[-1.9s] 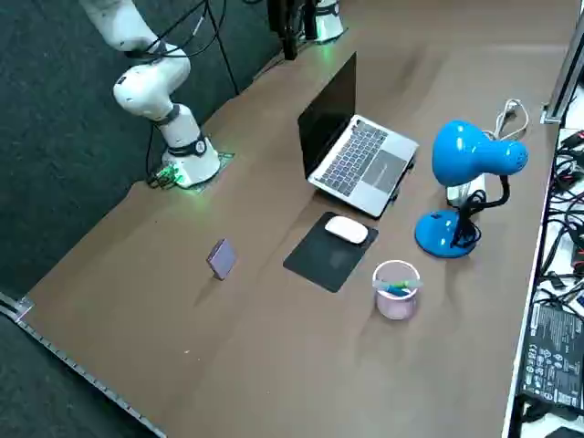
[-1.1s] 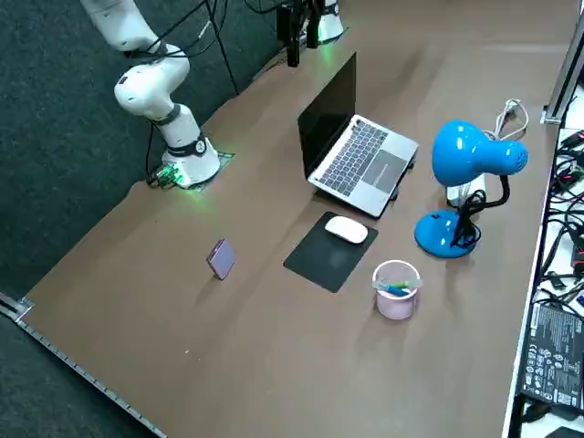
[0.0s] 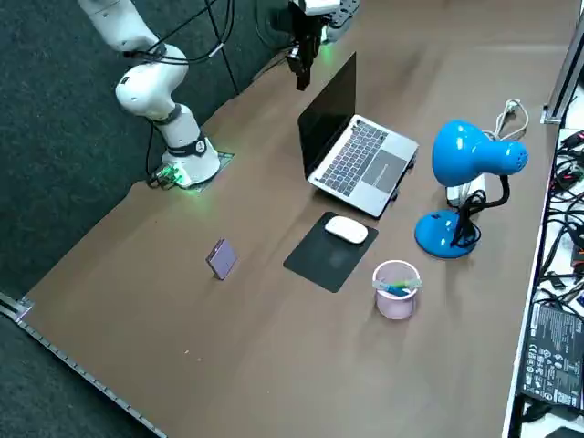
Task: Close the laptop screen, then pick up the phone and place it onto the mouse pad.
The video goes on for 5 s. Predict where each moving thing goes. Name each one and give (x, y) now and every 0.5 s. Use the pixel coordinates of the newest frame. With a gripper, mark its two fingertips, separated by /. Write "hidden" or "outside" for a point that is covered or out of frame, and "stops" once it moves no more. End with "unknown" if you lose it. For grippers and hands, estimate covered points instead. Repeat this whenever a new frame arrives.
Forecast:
silver laptop: (352, 143) (356, 148) (360, 152) (363, 157) (363, 164) stops
black robot gripper: (301, 89)/(306, 84) (321, 109)/(325, 104) (340, 128)/(344, 124) (353, 144)/(356, 139) (352, 150)/(355, 145) (328, 169)/(332, 162) (291, 195)/(298, 186) (270, 213)/(277, 202) (256, 226)/(263, 214) (243, 240)/(249, 227) (232, 250)/(237, 236)

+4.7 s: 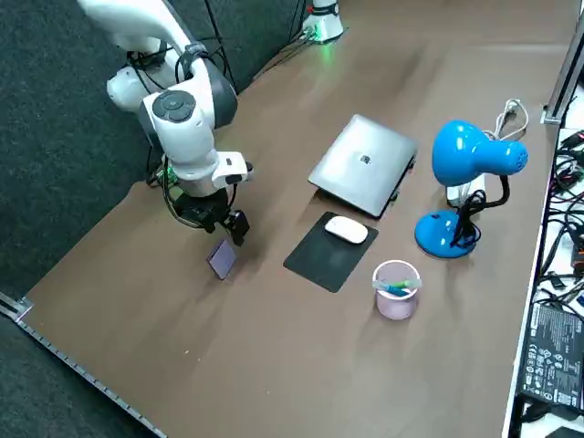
purple folded phone: (222, 259) (222, 259) (222, 259) (222, 259) (234, 253) (272, 236) (298, 232) (313, 240) (327, 249) (326, 251) (322, 253)
black robot gripper: (238, 245)/(245, 231) (228, 252)/(234, 239) (222, 258)/(226, 245) (221, 262)/(226, 248) (233, 258)/(237, 244) (270, 240)/(274, 227) (296, 235)/(299, 223) (310, 243)/(314, 231) (325, 251)/(328, 239) (328, 251)/(331, 237) (329, 249)/(332, 233)

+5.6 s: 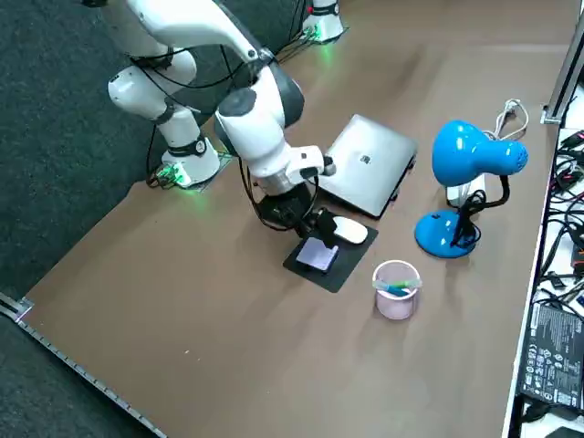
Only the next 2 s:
black robot gripper: (329, 247)/(333, 229) (328, 218)/(331, 200) (327, 188)/(329, 172) (328, 144)/(333, 123) (330, 92)/(339, 65)

